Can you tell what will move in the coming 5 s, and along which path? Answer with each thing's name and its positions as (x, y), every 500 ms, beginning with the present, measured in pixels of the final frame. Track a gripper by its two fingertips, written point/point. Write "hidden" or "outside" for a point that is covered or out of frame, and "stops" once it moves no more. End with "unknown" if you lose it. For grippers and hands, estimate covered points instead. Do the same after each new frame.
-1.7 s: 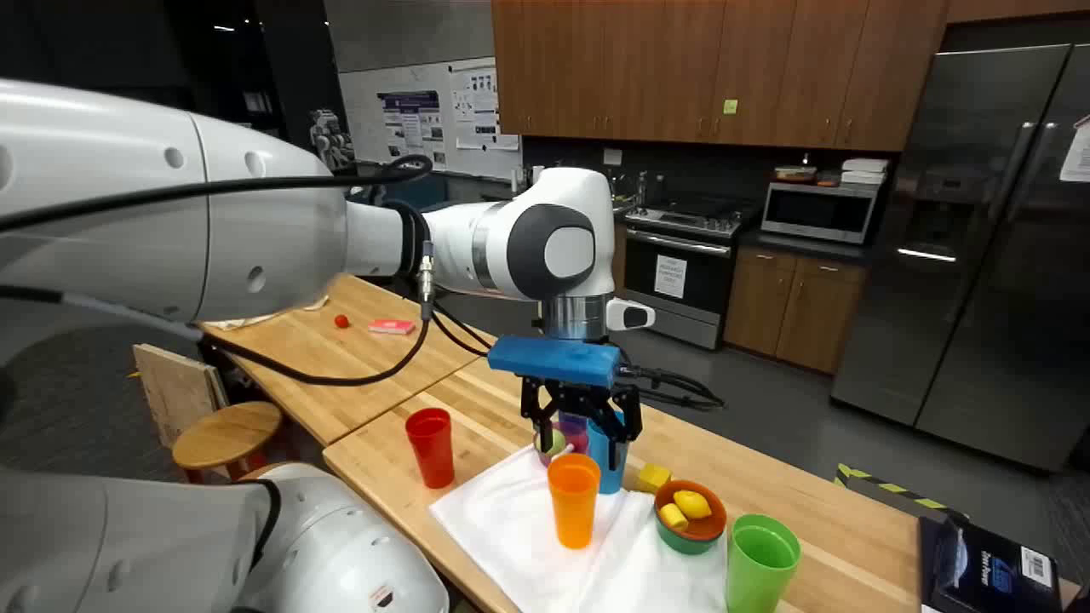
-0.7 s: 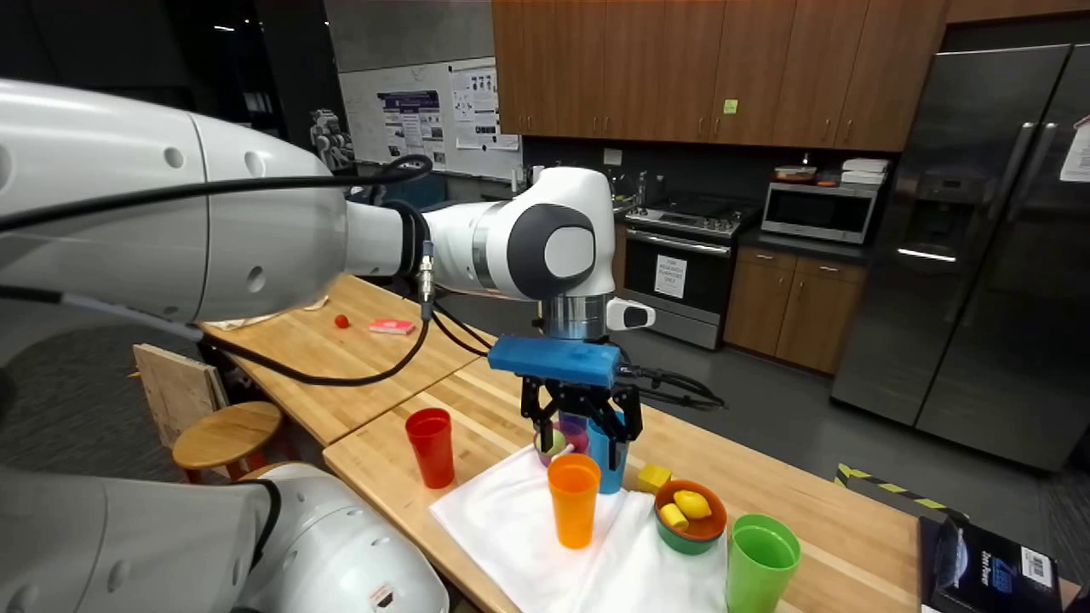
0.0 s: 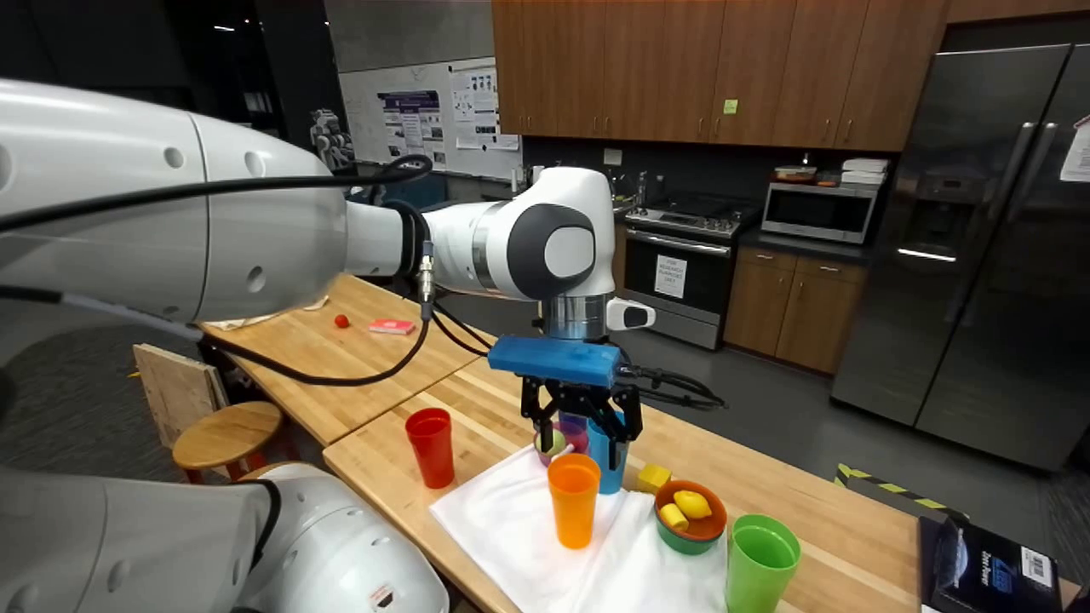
gripper: (614, 467)/(551, 452) (614, 467)/(551, 452) (619, 461)/(556, 451) (613, 384)/(557, 394) (601, 352)/(549, 365) (601, 352)/(550, 365) (613, 350)/(562, 366) (655, 381)/(600, 393) (655, 409)/(604, 423) (647, 421)/(597, 435) (650, 429)/(601, 444)

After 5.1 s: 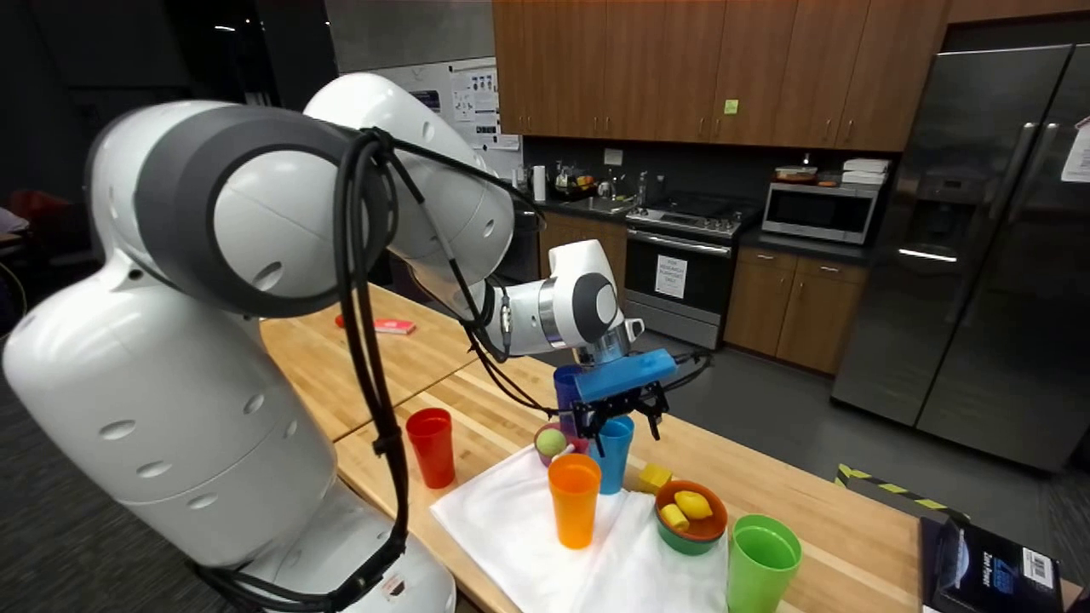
orange plastic cup: (574, 501) (574, 501) (574, 501) (574, 501) (574, 501) (574, 501) (576, 500) (587, 513) (585, 524) (552, 510) (509, 473)
gripper: (655, 440)/(605, 456) (681, 482)/(627, 492) (660, 492)/(605, 483) (643, 476)/(588, 461) (633, 492)/(579, 484) (627, 490)/(576, 487) (609, 485)/(586, 485) (617, 488)/(614, 489) (615, 499)/(613, 500) (578, 482)/(576, 483) (529, 443)/(526, 444)

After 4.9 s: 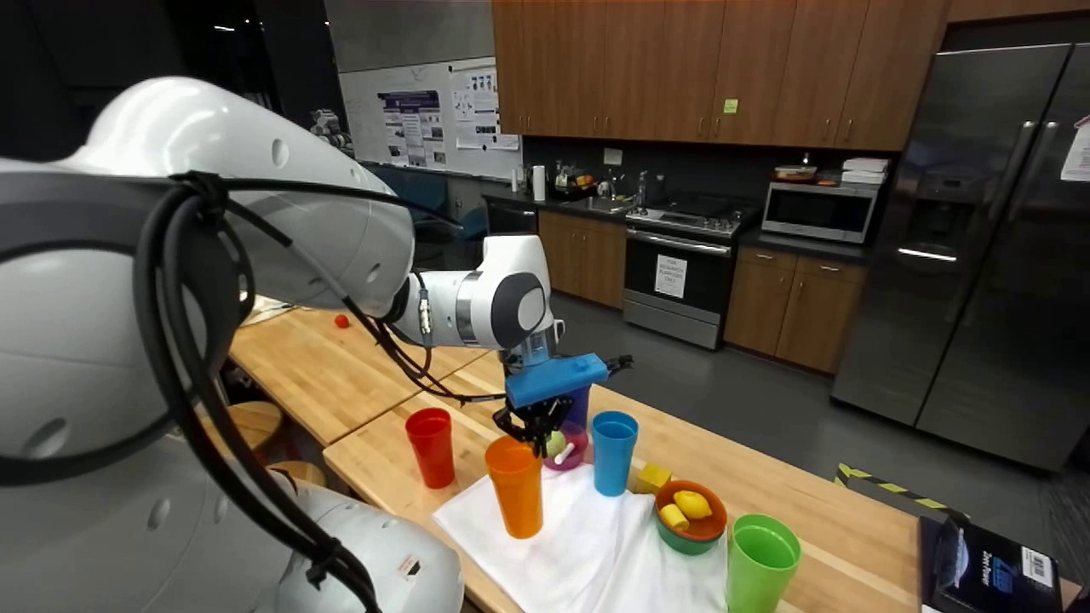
orange plastic cup: (516, 485) (489, 440) (478, 415) (481, 426) (486, 430) (489, 431) (486, 433) (480, 429) (475, 424) stops
gripper: (541, 456)/(539, 457) (511, 418)/(509, 419) (501, 395)/(499, 395) (496, 416)/(494, 417) (504, 418)/(502, 419) (516, 421)/(501, 424) (517, 419)/(494, 424) (511, 402)/(471, 413) (506, 398)/(467, 408) (502, 383)/(464, 395) (502, 383)/(464, 395)

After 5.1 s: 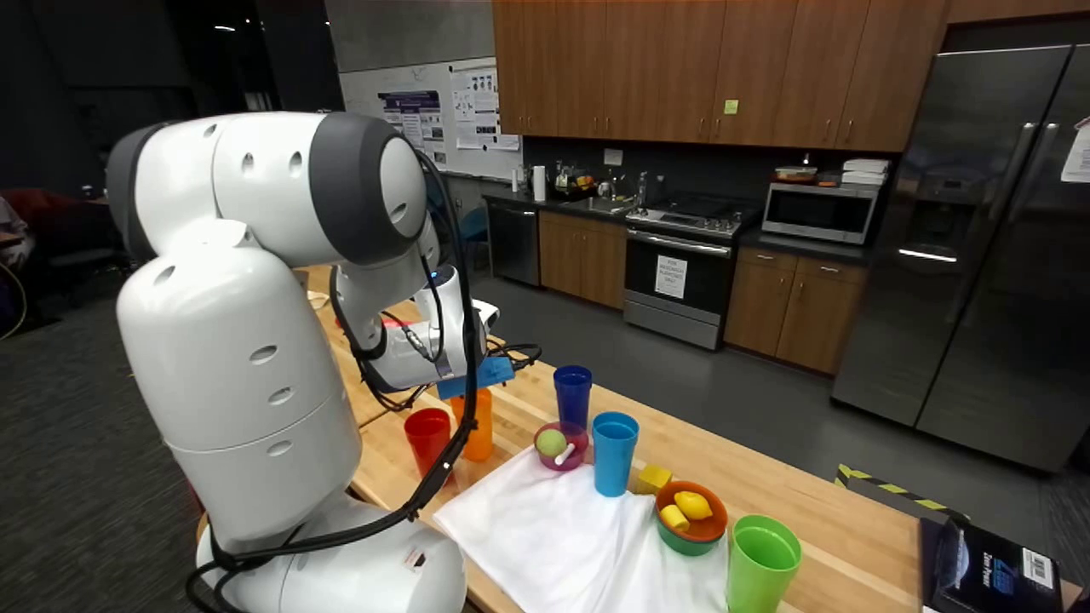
gripper: (502, 383)/(464, 395) (502, 383)/(464, 395) (502, 383)/(464, 395) (502, 383)/(464, 395) (502, 383)/(464, 395) (502, 383)/(464, 395) (501, 399)/(462, 405) (512, 390)/(471, 395) (510, 386)/(468, 393) (500, 395)/(459, 396) (499, 408)/(466, 397)

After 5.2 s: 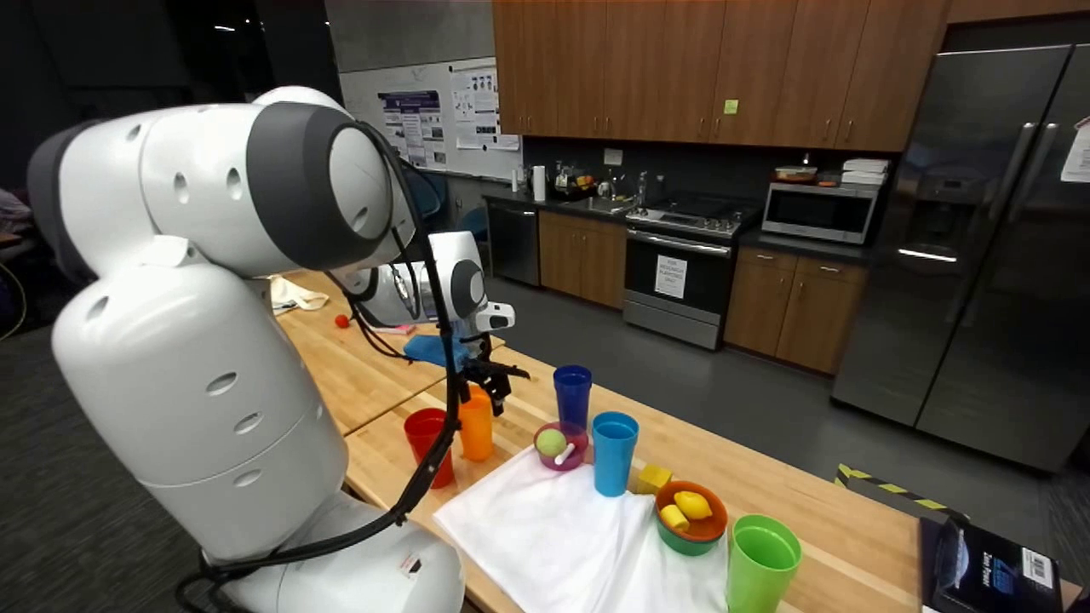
gripper: (498, 415)/(468, 403) (488, 413)/(462, 401) (483, 416)/(456, 404) (468, 416)/(440, 401) (462, 427)/(428, 411) (468, 425)/(438, 408) (465, 433)/(434, 417) (472, 435)/(439, 420) (476, 447)/(445, 436) (462, 452)/(451, 449) (455, 441)/(452, 441)

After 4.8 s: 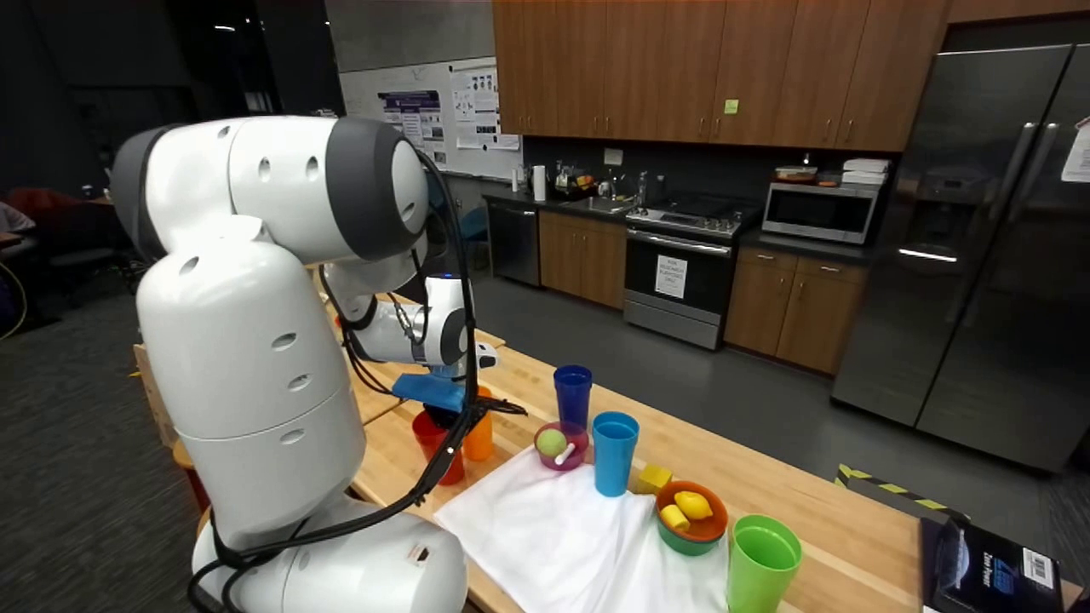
red plastic cup: (439, 446) (430, 402) (421, 357) (420, 322) (450, 323) (470, 330) (472, 344) (476, 349) (479, 351) (479, 354) (473, 370)
gripper: (458, 448)/(454, 447) (444, 419)/(442, 418) (423, 369)/(420, 368) (434, 321)/(432, 320) (467, 320)/(466, 318) (478, 336)/(477, 334) (475, 347)/(474, 345) (481, 350)/(480, 349) (486, 350)/(485, 349) (485, 353)/(483, 352) (481, 370)/(479, 368)

